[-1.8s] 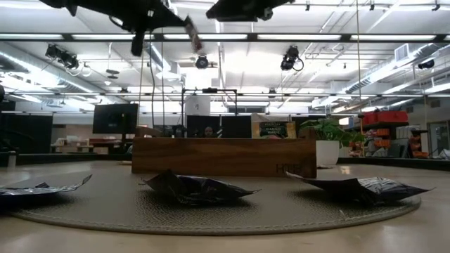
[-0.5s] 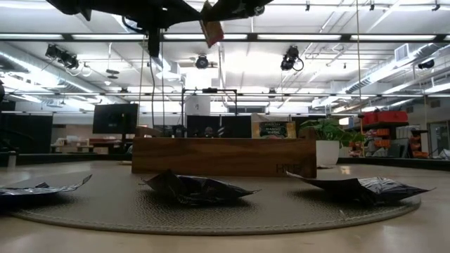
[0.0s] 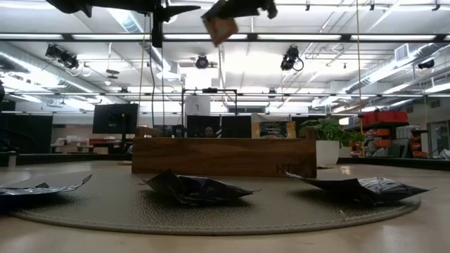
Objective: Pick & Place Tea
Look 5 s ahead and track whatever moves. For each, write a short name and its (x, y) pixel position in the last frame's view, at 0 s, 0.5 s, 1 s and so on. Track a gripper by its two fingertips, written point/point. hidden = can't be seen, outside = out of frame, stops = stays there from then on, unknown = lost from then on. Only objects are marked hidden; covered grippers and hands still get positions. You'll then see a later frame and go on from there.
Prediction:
yellow mango tea packet: (220, 28) hidden hidden hidden hidden (208, 11) (208, 18) (212, 20) (230, 28) (260, 51) (273, 81)
robot's left gripper: (201, 6)/outside outside outside outside outside (195, 27)/(195, 27) (194, 31)/(194, 31) (193, 34)/(193, 33) (187, 22)/(187, 8) (179, 7)/outside (179, 8)/outside
robot's right gripper: (221, 16)/(221, 16) outside outside outside outside outside outside/(217, 18) (214, 10)/(214, 11) (244, 3)/(244, 4) (266, 26)/(266, 26) (280, 66)/(280, 66)

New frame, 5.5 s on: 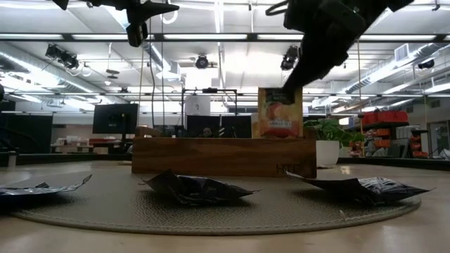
yellow mango tea packet: (281, 112) (278, 122) (276, 138) (276, 146) stops
robot's left gripper: (179, 8)/outside (179, 8)/outside (178, 12)/outside (170, 11)/outside (80, 47)/(78, 28) (13, 93)/outside outside outside outside outside (27, 137)/(27, 137)
robot's right gripper: (285, 92)/(285, 92) (281, 102)/(281, 102) (279, 119)/(278, 119) (277, 101)/(276, 108) (284, 75)/(284, 88) (283, 79)/(284, 88) (284, 80)/(285, 89) (289, 83)/(289, 93) (288, 83)/(289, 93) (291, 88)/(293, 96) (286, 80)/(288, 91)

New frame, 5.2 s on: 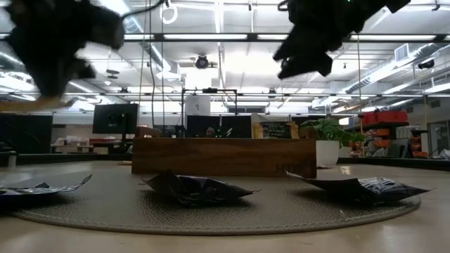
yellow mango tea packet: (32, 105) (86, 80) (139, 55) (192, 30) (197, 29) (201, 28) hidden hidden hidden hidden hidden
robot's left gripper: (59, 106)/(59, 106) (134, 72)/(134, 72) (187, 32)/(187, 32) (189, 33)/(189, 33) (194, 29)/(194, 29) (199, 22)/(200, 19) outside outside outside outside outside
robot's right gripper: (274, 59)/(278, 76) outside/(251, 22) outside/(227, 19) (203, 3)/(214, 34) (205, 13)/(211, 30) (213, 17)/(213, 18) outside outside outside outside outside

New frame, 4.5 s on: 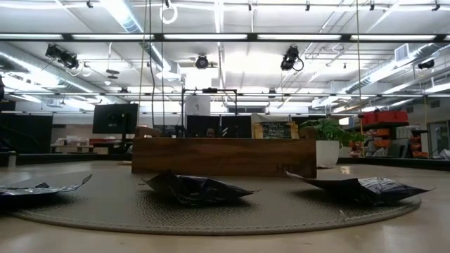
yellow mango tea packet: hidden hidden hidden hidden hidden hidden hidden hidden hidden (268, 12) (267, 43)
robot's right gripper: outside outside outside outside outside outside outside outside outside outside (267, 45)/(267, 45)

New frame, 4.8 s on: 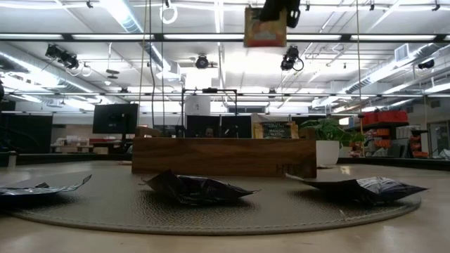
yellow mango tea packet: (266, 27) (270, 67) (273, 108) (276, 135) (278, 141) (278, 145) stops
robot's left gripper: outside outside outside outside outside outside outside outside (165, 1)/outside stops
robot's right gripper: (264, 20)/(264, 20) (270, 85)/(270, 85) (274, 114)/(274, 114) (277, 126)/(277, 127) (270, 108)/(271, 117) (255, 64)/(260, 78) (294, 31)/(286, 53) (314, 80)/(296, 97) (319, 127)/(283, 144) (320, 168)/(281, 172) (311, 181)/(293, 181)

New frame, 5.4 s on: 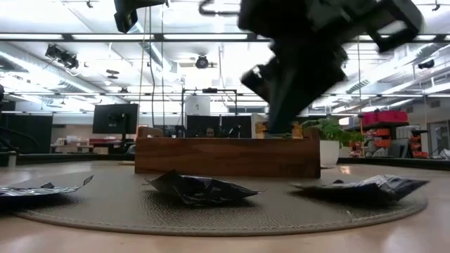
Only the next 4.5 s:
dark purple tea packet: (363, 190) (365, 190) (366, 190) (347, 187) (313, 163) (270, 109) (220, 40) (203, 13) (200, 7) (198, 4)
robot's left gripper: (165, 2)/outside (164, 4)/outside (163, 6)/outside (163, 6)/outside (163, 6)/outside (163, 6)/outside (162, 6)/outside (165, 11)/outside (180, 24)/outside (187, 21)/outside
robot's right gripper: (276, 127)/(275, 127) (348, 126)/(321, 136) (350, 157)/(288, 159) (334, 197)/(288, 187) (309, 188)/(307, 188) (248, 105)/(247, 105) (207, 37)/(207, 37) (197, 10)/(197, 10) (196, 8)/(196, 8) (193, 4)/(193, 4)

